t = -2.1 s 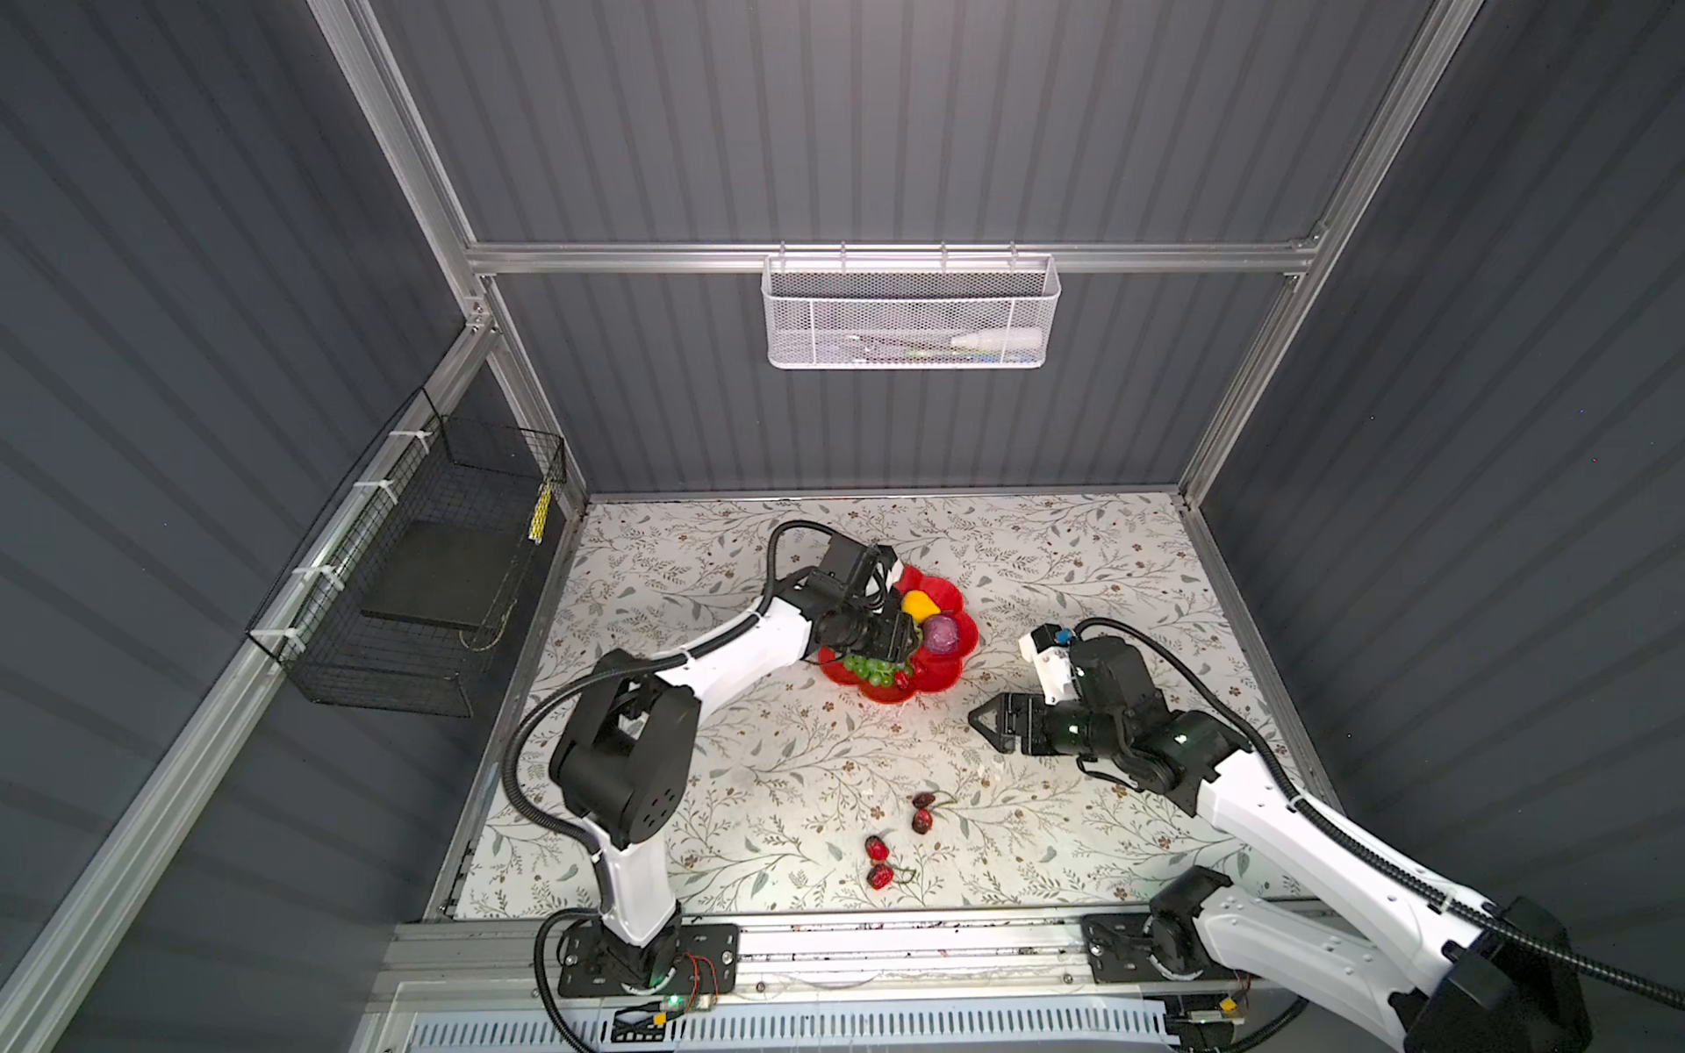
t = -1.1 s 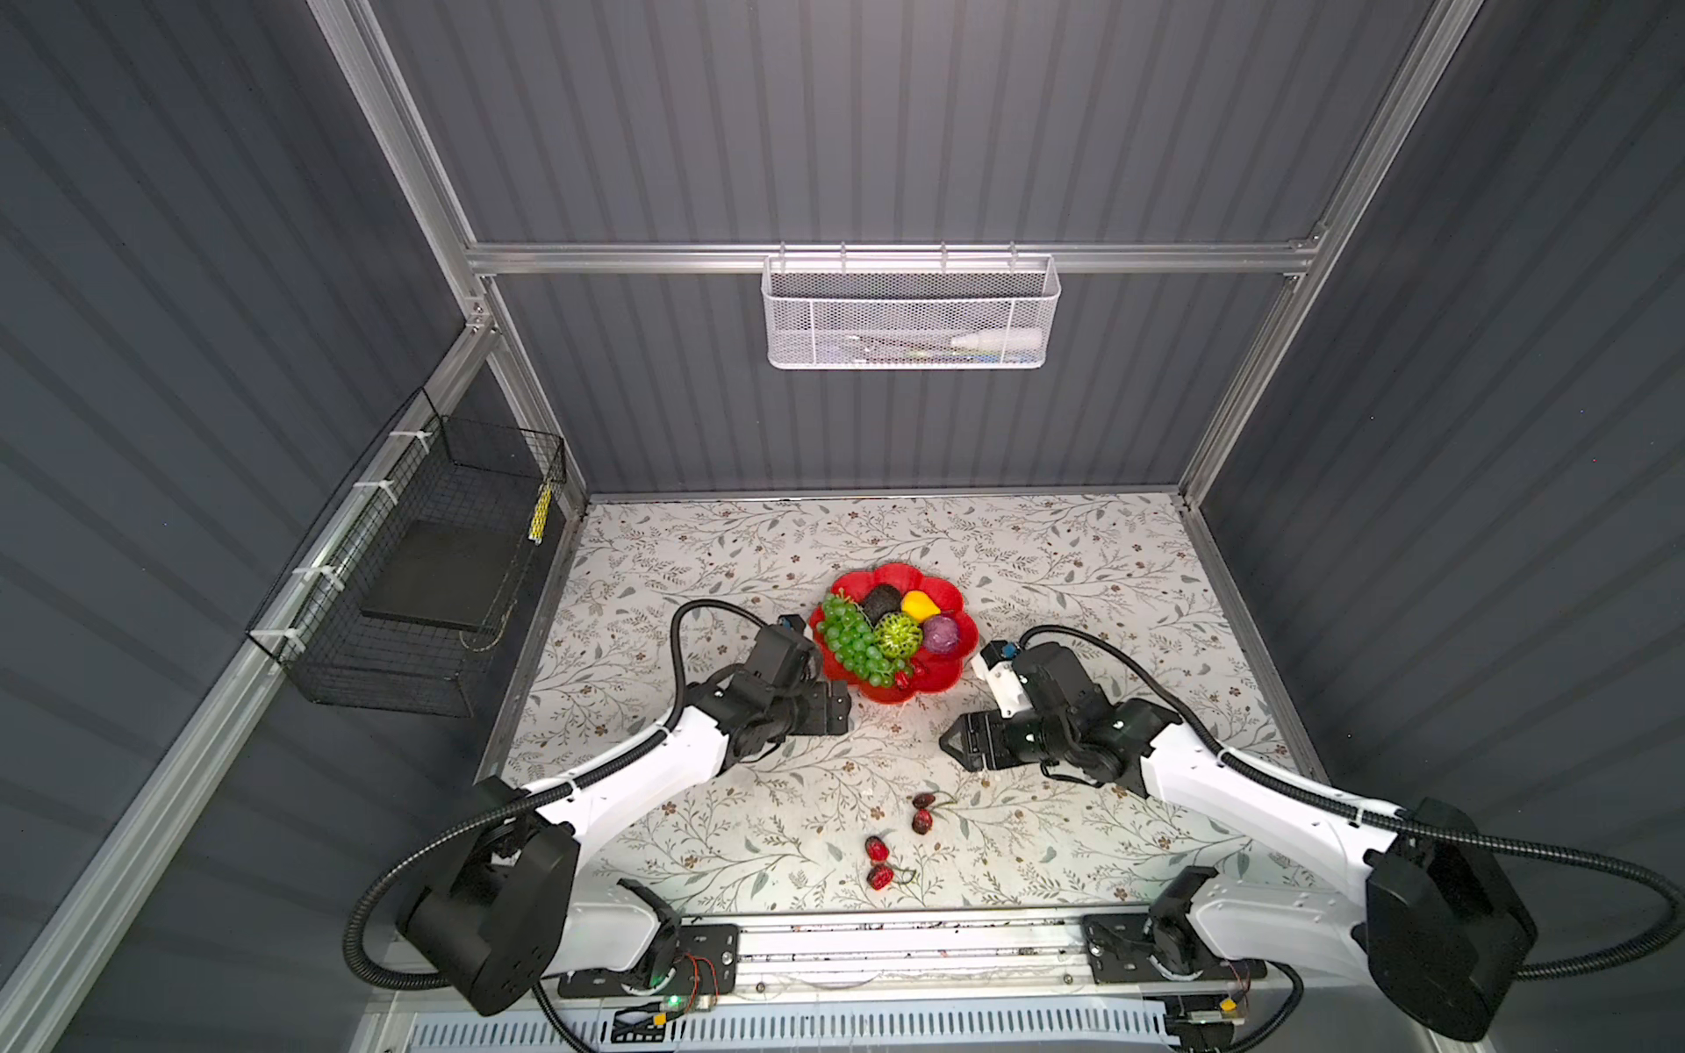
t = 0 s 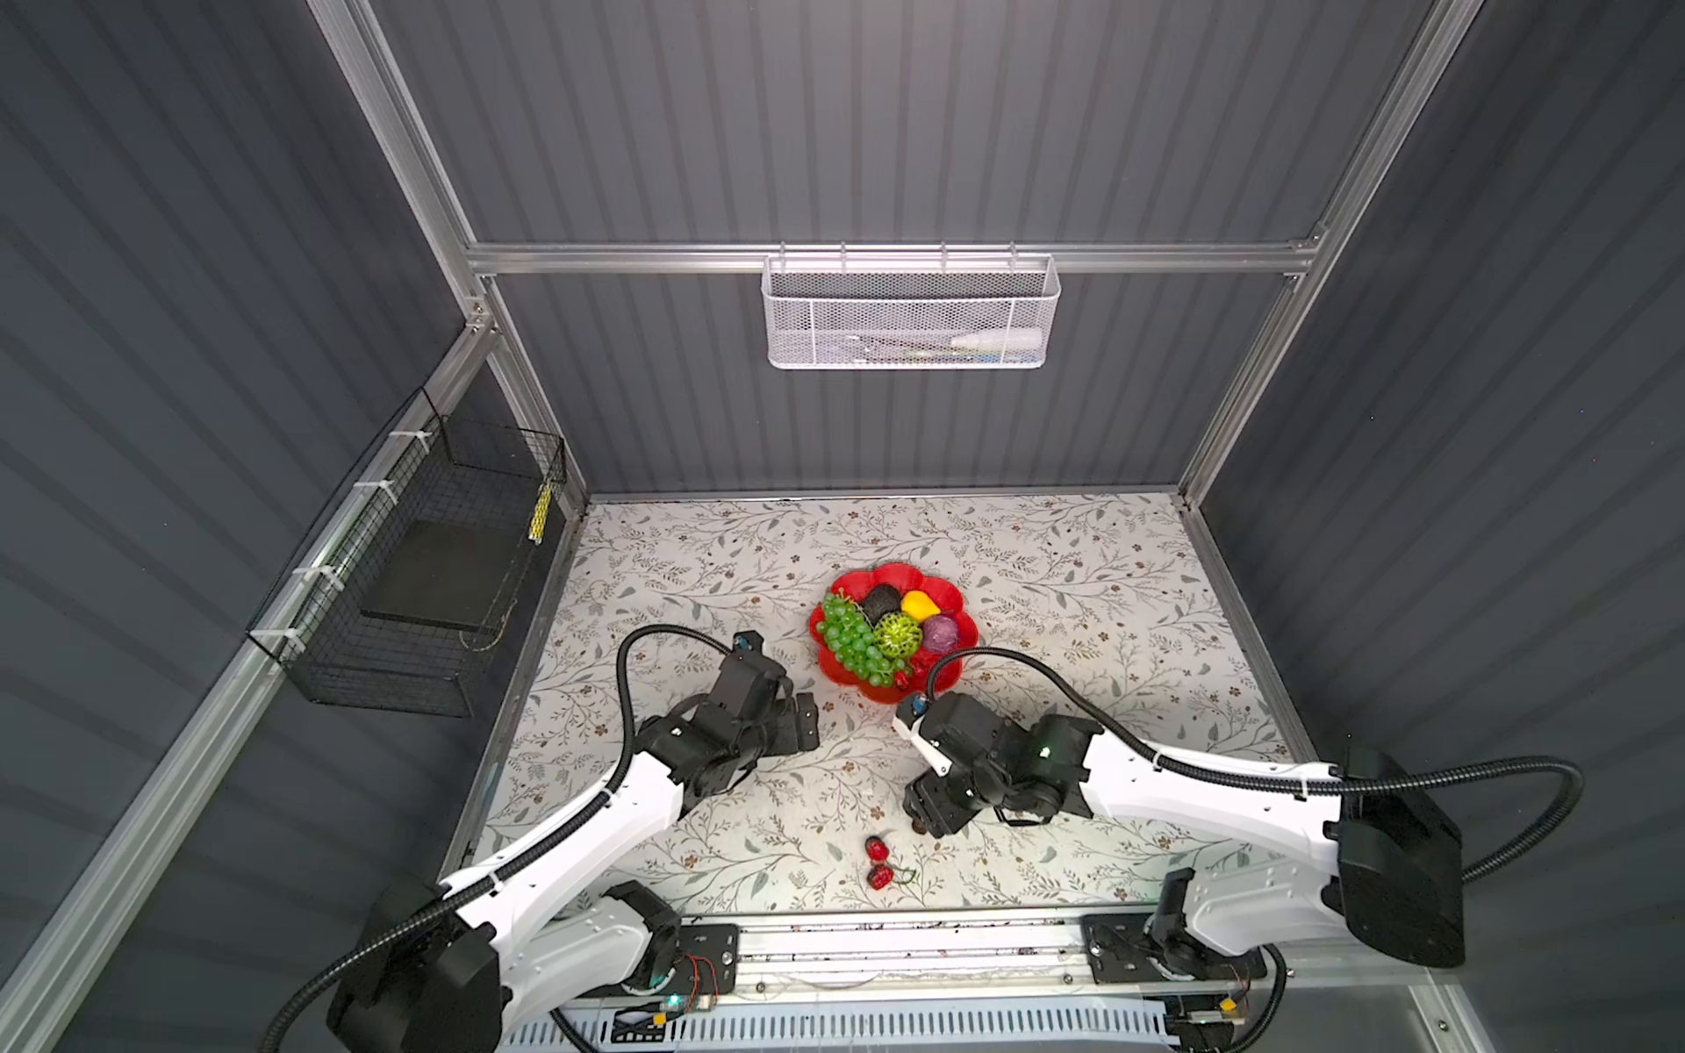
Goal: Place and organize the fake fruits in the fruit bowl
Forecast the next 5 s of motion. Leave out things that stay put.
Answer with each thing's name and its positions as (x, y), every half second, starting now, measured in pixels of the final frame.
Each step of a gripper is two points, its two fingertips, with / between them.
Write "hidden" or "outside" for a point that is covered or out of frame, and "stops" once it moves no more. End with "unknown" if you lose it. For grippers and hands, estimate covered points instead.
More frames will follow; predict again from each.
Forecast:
robot's right gripper: (906, 809)/(937, 782) (917, 805)/(950, 781) (944, 807)/(978, 789) (923, 810)/(953, 790) (883, 818)/(907, 787) (886, 833)/(907, 801) (893, 826)/(915, 793) (940, 831)/(967, 803) (938, 829)/(964, 804) (942, 815)/(950, 808) (947, 793)/(949, 792)

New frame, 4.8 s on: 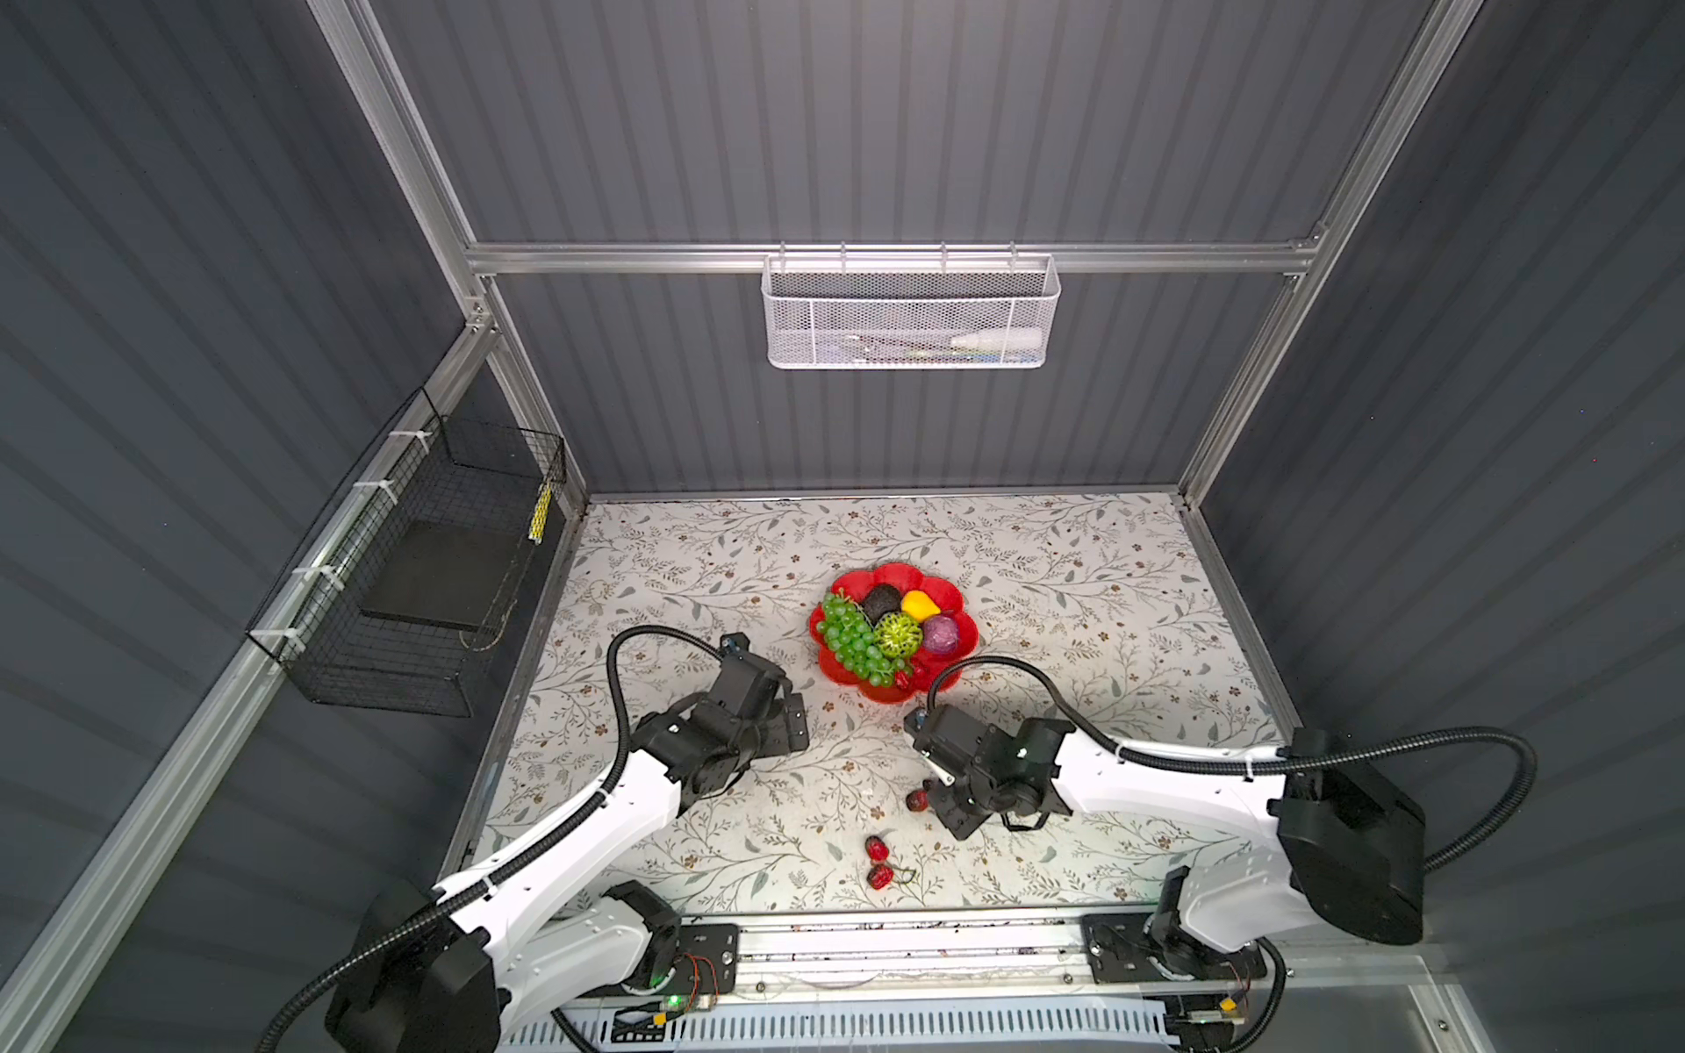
dark red cherry pair: (922, 795) (922, 795) (915, 786) (908, 775) (927, 732) (940, 664) (934, 651) (928, 663) stops
robot's left gripper: (734, 723)/(798, 714) (733, 719)/(797, 710) (732, 719)/(796, 710) (732, 721)/(797, 712) (732, 721)/(797, 712) (732, 720)/(797, 711) (731, 718)/(796, 709) (731, 719)/(796, 709) (760, 736)/(820, 726) (825, 804)/(883, 805) (771, 787)/(836, 779)
robot's right gripper: (944, 802)/(947, 800) (939, 796)/(957, 780) (932, 806)/(952, 783) (920, 784)/(928, 775) (933, 752)/(933, 752) (962, 667)/(962, 667) (930, 666)/(930, 666) (927, 676)/(933, 675) (916, 660)/(941, 652) (931, 686)/(958, 674) (906, 861)/(925, 829)

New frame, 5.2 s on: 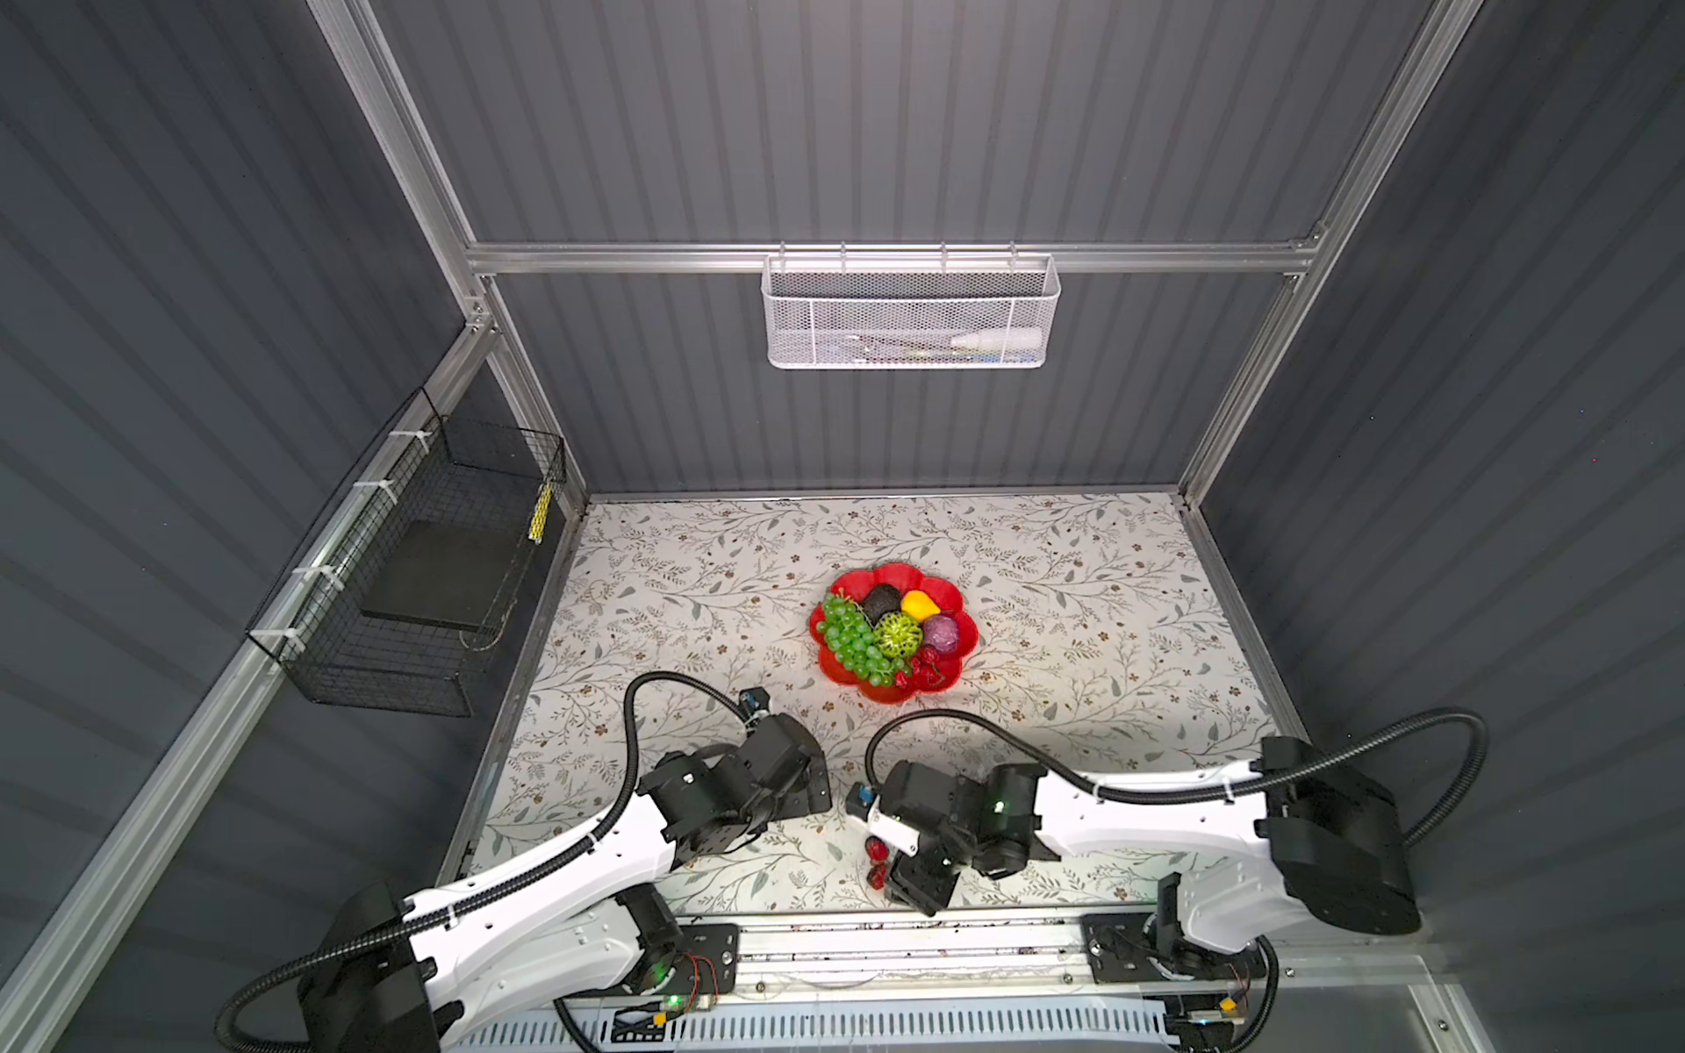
bright red cherry pair: (882, 863) (882, 860) (880, 834) (886, 785) (922, 675) stops
robot's left gripper: (756, 784)/(823, 774) (750, 784)/(818, 772) (750, 786)/(818, 774) (751, 782)/(819, 771) (752, 779)/(821, 768) (745, 782)/(813, 770) (746, 782)/(814, 770) (772, 706)/(837, 692) (710, 608)/(774, 601) (648, 640)/(712, 635) (642, 652)/(704, 644)
robot's right gripper: (889, 897)/(907, 858) (893, 893)/(905, 861) (892, 872)/(895, 866) (897, 806)/(897, 806) (947, 674)/(948, 673) (922, 682)/(925, 680) (916, 675)/(927, 670) (937, 653)/(965, 639) (1044, 572)/(1109, 563) (1112, 635)/(1178, 643) (1098, 634)/(1157, 640)

